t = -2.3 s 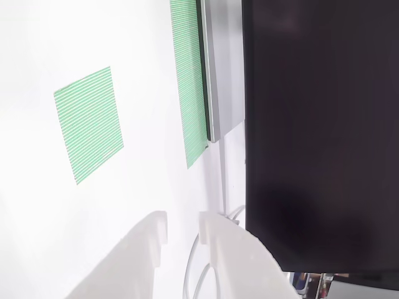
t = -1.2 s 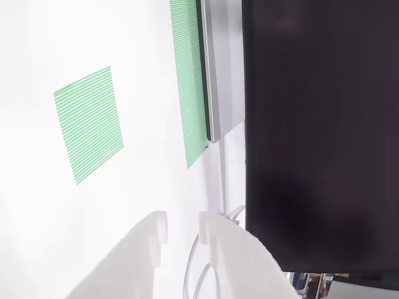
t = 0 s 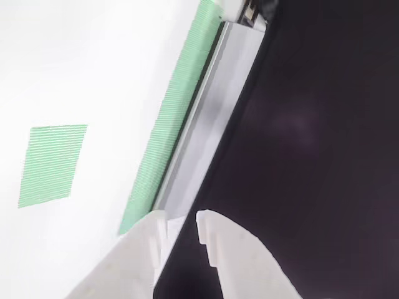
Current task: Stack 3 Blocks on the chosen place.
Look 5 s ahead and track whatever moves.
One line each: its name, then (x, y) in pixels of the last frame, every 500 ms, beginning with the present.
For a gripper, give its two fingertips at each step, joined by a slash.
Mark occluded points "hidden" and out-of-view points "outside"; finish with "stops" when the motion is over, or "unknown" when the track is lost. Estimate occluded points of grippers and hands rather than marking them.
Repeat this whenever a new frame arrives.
black cube with seam: hidden (298, 7) (252, 36) (229, 93) (263, 140) (270, 184) (253, 212) (247, 210) (245, 199) (245, 196) (245, 196)
smooth black cube: hidden hidden hidden (228, 6) (268, 11) (282, 41) (267, 61) hidden hidden hidden hidden
white two-finger gripper: (163, 212)/(199, 212) (164, 211)/(200, 211) (164, 211)/(238, 207) (164, 211)/(335, 212) (164, 211)/(382, 217) (164, 211)/(390, 219) (162, 211)/(363, 213) (161, 211)/(339, 209) (162, 211)/(333, 208) stops

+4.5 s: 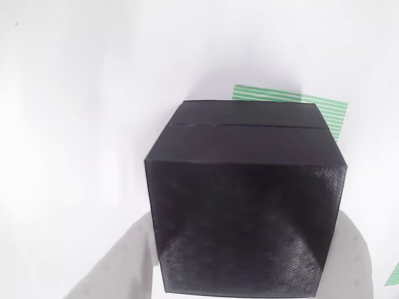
black cube with seam: (245, 196) (245, 196) (251, 230) (248, 209) (238, 170) (71, 237) hidden hidden hidden hidden hidden
white two-finger gripper: (163, 211)/(332, 208) (163, 211)/(332, 208) (160, 215)/(370, 215) (161, 213)/(371, 215) (162, 211)/(371, 215) (163, 211)/(372, 215) (164, 211)/(375, 215) (164, 210)/(378, 215) (162, 210)/(379, 216) (160, 211)/(354, 212) (159, 212)/(338, 209)

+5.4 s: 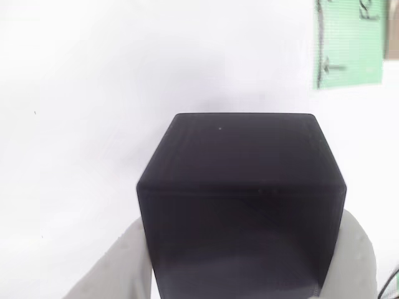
black cube with seam: hidden hidden hidden (239, 104) (234, 111) (231, 126) (229, 133) (226, 125) (211, 62) hidden hidden
smooth black cube: (241, 209) (241, 209) (241, 209) (241, 209) (241, 209) (241, 209) (245, 202) (255, 172) (246, 86) hidden hidden
scuffed black cube: hidden hidden hidden hidden hidden hidden hidden hidden hidden (9, 120) (102, 137)
white two-finger gripper: (159, 212)/(338, 209) (159, 212)/(338, 209) (159, 212)/(338, 209) (159, 212)/(338, 209) (159, 212)/(338, 209) (159, 212)/(338, 209) (160, 212)/(344, 210) (163, 211)/(356, 212) (164, 211)/(356, 212) (163, 212)/(356, 212) (164, 212)/(359, 213)

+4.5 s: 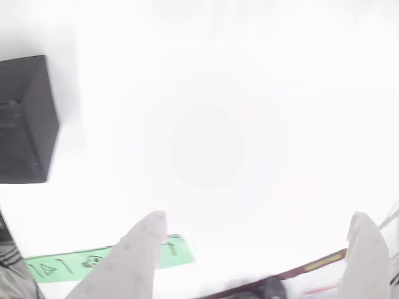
smooth black cube: hidden hidden hidden hidden hidden hidden hidden hidden hidden (329, 2) (303, 17)
scuffed black cube: (9, 120) (108, 138) (207, 157) (246, 176) (245, 197) (244, 217) (243, 226) stops
white two-finger gripper: (163, 212)/(356, 212) (164, 212)/(359, 213) (164, 211)/(363, 213) (164, 211)/(357, 212) (163, 211)/(346, 210) (162, 210)/(335, 209) (162, 210)/(331, 208) stops

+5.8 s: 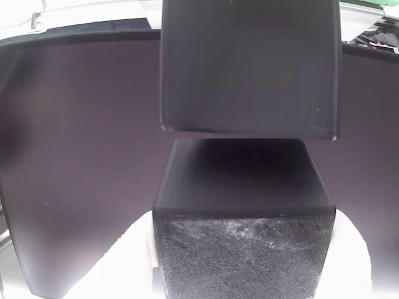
black cube with seam: hidden hidden hidden hidden hidden hidden hidden hidden (130, 104) (127, 114) (123, 126)
smooth black cube: (251, 47) (271, 57) (274, 78) (279, 78) (283, 70) (274, 28) hidden hidden (209, 107) (206, 117) (202, 129)
scuffed black cube: (243, 227) (243, 227) (244, 226) (250, 226) (258, 217) (234, 150) (173, 63) (244, 89) (316, 116) (326, 131) (321, 143)
white two-finger gripper: (162, 210)/(331, 208) (162, 210)/(331, 208) (162, 210)/(333, 208) (163, 211)/(342, 210) (163, 212)/(362, 213) (164, 212)/(357, 215) (164, 212)/(253, 207) (164, 212)/(228, 210) (163, 212)/(202, 213) (163, 212)/(196, 214) (163, 212)/(196, 214)

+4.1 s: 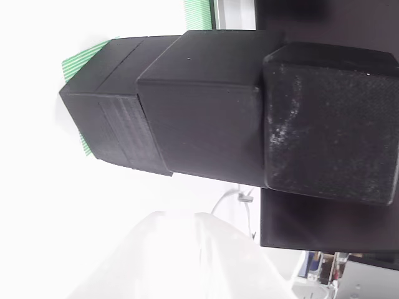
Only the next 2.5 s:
black cube with seam: (130, 104) (126, 116) (122, 128) (120, 135) stops
smooth black cube: (209, 107) (205, 119) (201, 131) (199, 138) stops
scuffed black cube: (330, 121) (325, 133) (320, 145) (317, 153) stops

